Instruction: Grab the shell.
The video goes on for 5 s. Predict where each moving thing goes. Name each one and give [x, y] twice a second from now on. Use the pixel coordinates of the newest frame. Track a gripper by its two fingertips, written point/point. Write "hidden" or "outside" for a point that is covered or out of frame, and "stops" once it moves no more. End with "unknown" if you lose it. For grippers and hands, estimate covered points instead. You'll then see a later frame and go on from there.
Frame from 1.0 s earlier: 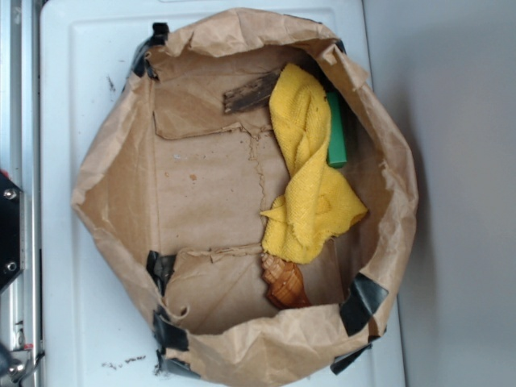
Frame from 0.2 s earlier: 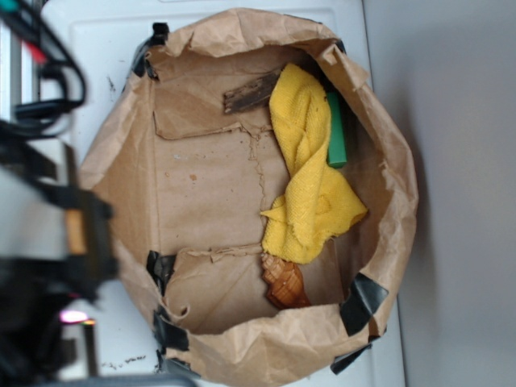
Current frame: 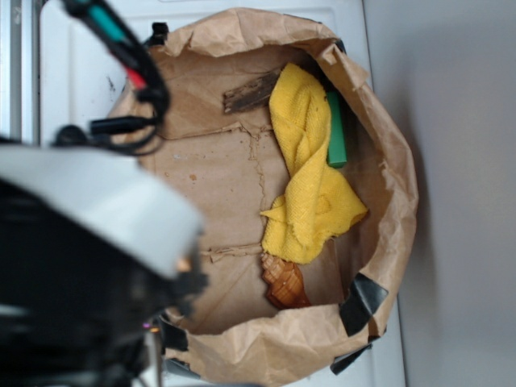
black robot gripper: [141, 202]/[125, 331] [269, 148]/[239, 280] [278, 157]/[246, 294] [285, 186]/[248, 299] [291, 215]/[250, 303] [298, 239]/[253, 307] [302, 248]/[258, 309] [304, 255]/[262, 310] [302, 261]/[260, 310] [282, 265]/[243, 315] [268, 266]/[227, 318]

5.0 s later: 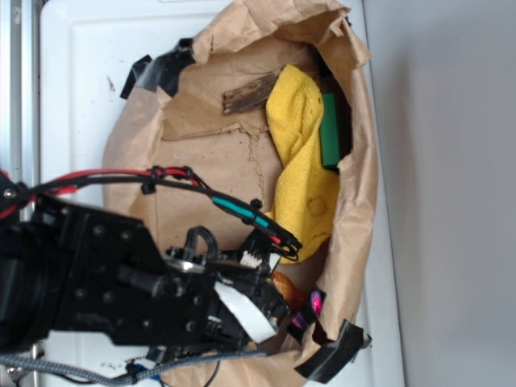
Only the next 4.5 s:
brown spiral seashell: [281, 291] [277, 297] [277, 297] [278, 298] [285, 306] [292, 312] hidden hidden hidden hidden
black robot gripper: [268, 266]/[227, 318] [262, 246]/[221, 308] [248, 205]/[215, 276] [272, 200]/[234, 276] [292, 242]/[253, 307] [303, 266]/[266, 323] [299, 279]/[269, 322] [291, 268]/[266, 305] [277, 203]/[254, 244] [272, 163]/[250, 206]

